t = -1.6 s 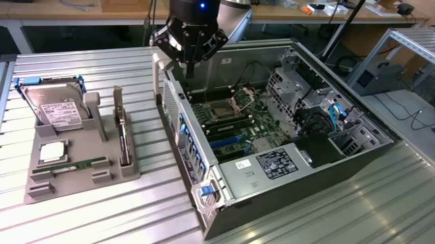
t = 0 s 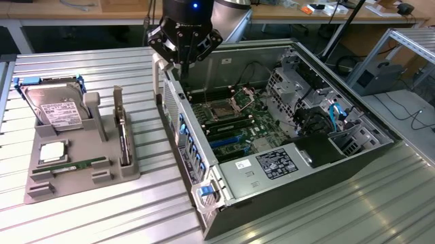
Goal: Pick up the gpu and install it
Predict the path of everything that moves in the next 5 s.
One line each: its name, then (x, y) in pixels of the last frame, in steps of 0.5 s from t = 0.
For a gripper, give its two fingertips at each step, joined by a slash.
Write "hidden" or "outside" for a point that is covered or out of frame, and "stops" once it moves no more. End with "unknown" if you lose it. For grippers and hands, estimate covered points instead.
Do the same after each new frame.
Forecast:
gripper: (183, 76)/(183, 76) (182, 76)/(182, 76) (181, 76)/(180, 76) (179, 76)/(179, 76) (178, 77)/(178, 77) (177, 77)/(176, 77) (176, 77)/(176, 77) (175, 77)/(174, 77) (173, 77)/(172, 77) (171, 78)/(171, 78) (169, 78)/(169, 78)

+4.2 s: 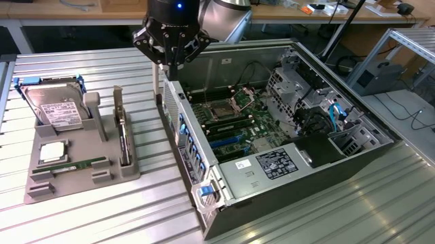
gripper: (172, 77)/(172, 77) (170, 78)/(170, 78) (168, 78)/(168, 78) (167, 78)/(167, 78) (163, 78)/(163, 78) (157, 79)/(157, 79) (152, 80)/(152, 80) (146, 80)/(146, 80) (141, 81)/(141, 81) (136, 82)/(135, 82) (133, 82)/(132, 82)

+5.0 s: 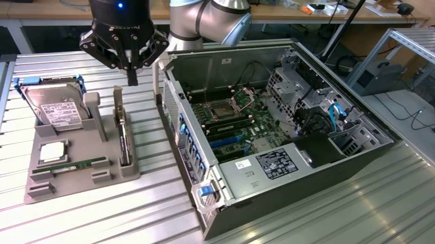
gripper: (133, 82)/(132, 82) (133, 82)/(132, 82) (133, 82)/(132, 82) (135, 82)/(130, 82) (143, 81)/(121, 82) (143, 81)/(121, 82) (142, 82)/(120, 83) stops

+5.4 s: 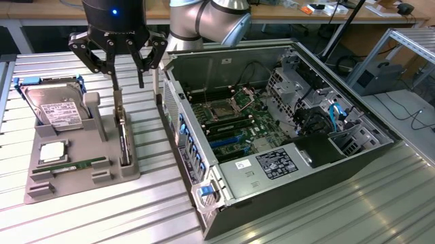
gripper: (140, 84)/(117, 86) (139, 85)/(116, 87) (138, 85)/(116, 87) (138, 86)/(115, 88) (137, 86)/(115, 88) (137, 86)/(114, 88) (137, 87)/(114, 89) (135, 88)/(113, 90) (135, 88)/(112, 90) stops

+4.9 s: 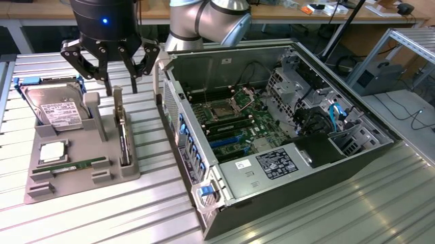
gripper: (133, 90)/(110, 92) (132, 91)/(109, 93) (131, 92)/(108, 94) (131, 94)/(109, 96) (131, 97)/(109, 99) (131, 99)/(110, 101) (132, 100)/(110, 102) (132, 101)/(110, 104) (132, 102)/(111, 105) stops

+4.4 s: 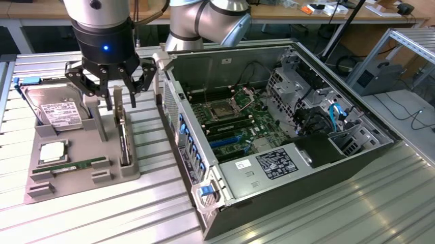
gripper: (132, 104)/(111, 106) (132, 105)/(111, 107) (133, 107)/(112, 109) (133, 108)/(112, 110) (133, 109)/(112, 112) (133, 111)/(113, 113) (133, 111)/(113, 114) (133, 113)/(113, 116) (134, 116)/(114, 118) (133, 119)/(114, 121) (133, 122)/(114, 125)

